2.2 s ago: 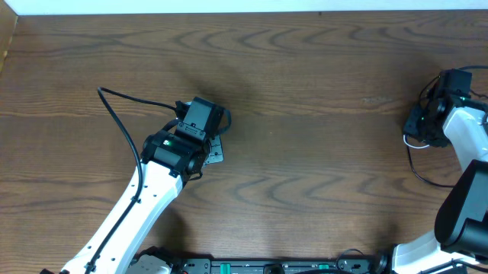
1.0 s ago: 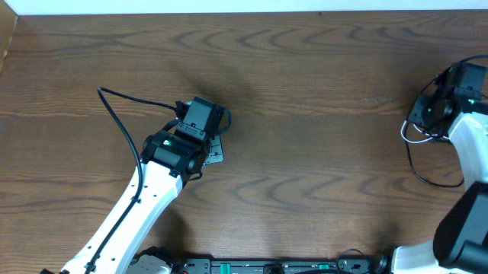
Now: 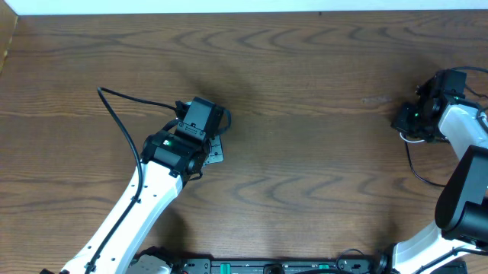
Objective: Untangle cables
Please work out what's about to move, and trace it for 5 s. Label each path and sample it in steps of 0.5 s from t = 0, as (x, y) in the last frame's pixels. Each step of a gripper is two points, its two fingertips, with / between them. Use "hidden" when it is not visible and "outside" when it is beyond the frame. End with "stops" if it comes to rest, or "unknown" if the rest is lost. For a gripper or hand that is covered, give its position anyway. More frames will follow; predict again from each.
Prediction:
robot's left gripper: (196, 146)/(209, 144) (196, 146)/(209, 144) (196, 146)/(209, 145) (197, 148)/(210, 146) (198, 150)/(211, 148) (205, 156)/(206, 155) (195, 180)/(196, 180) (181, 192)/(191, 189) (155, 192)/(193, 182) stops
robot's right gripper: (400, 125)/(400, 125) (394, 128)/(403, 132) (408, 117)/(417, 121) (404, 108)/(404, 108) (364, 112)/(365, 112) (332, 151)/(332, 151) (337, 178)/(337, 178) (340, 178)/(340, 178) (356, 169)/(356, 169) (348, 175)/(388, 177) (348, 176)/(388, 178)

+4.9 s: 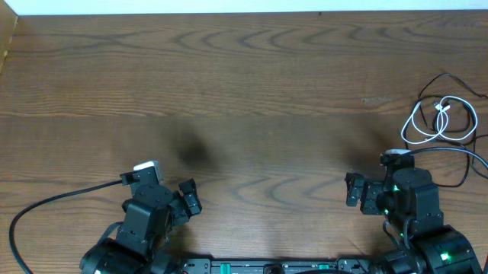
robot's right gripper: (348, 176)/(388, 178) (349, 176)/(389, 179) (359, 171)/(398, 176) (345, 161)/(382, 154) (351, 157)/(389, 151) (356, 156)/(397, 152) stops

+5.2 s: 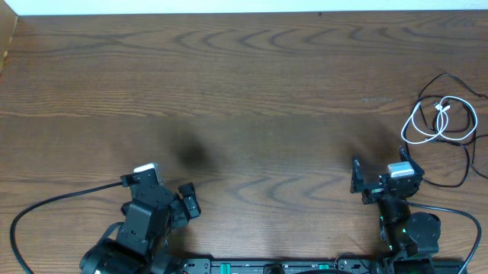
robot's left gripper: (154, 195)/(192, 185) (144, 188)/(181, 176) (153, 156)/(192, 160) (164, 151)/(203, 162) (169, 150)/(207, 165) (161, 149)/(201, 161) (160, 150)/(199, 161) (161, 151)/(200, 160) (165, 152)/(203, 161) stops

